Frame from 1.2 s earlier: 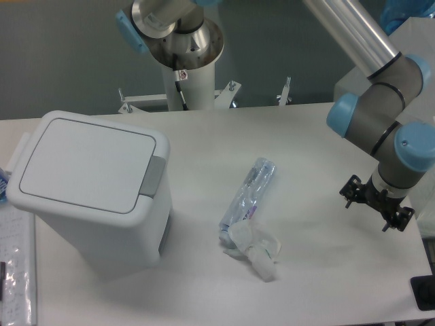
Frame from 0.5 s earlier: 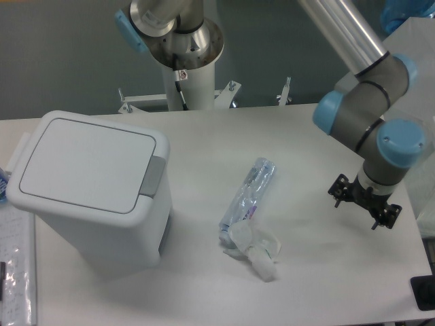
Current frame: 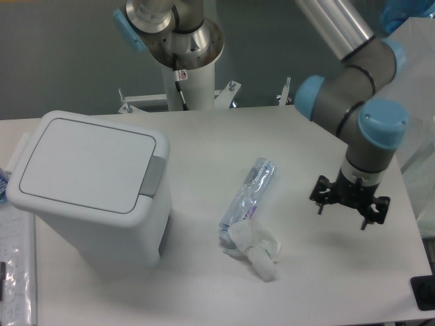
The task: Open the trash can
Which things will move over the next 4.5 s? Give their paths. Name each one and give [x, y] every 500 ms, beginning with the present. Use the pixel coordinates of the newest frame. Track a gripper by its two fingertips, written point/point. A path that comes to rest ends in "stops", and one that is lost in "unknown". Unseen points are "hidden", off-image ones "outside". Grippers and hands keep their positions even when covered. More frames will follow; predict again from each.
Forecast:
white trash can lid: [88, 165] [88, 165] [88, 165] [88, 165] [88, 165] [64, 148] [31, 127] stops
gripper: [365, 228]/[324, 215] [317, 220]/[275, 203] [272, 233]/[227, 215] [247, 223]/[202, 202] [220, 200]/[176, 181] [200, 204]/[157, 186] [199, 204]/[157, 186] [233, 209]/[186, 192] [306, 220]/[256, 201] [351, 220]/[303, 206]

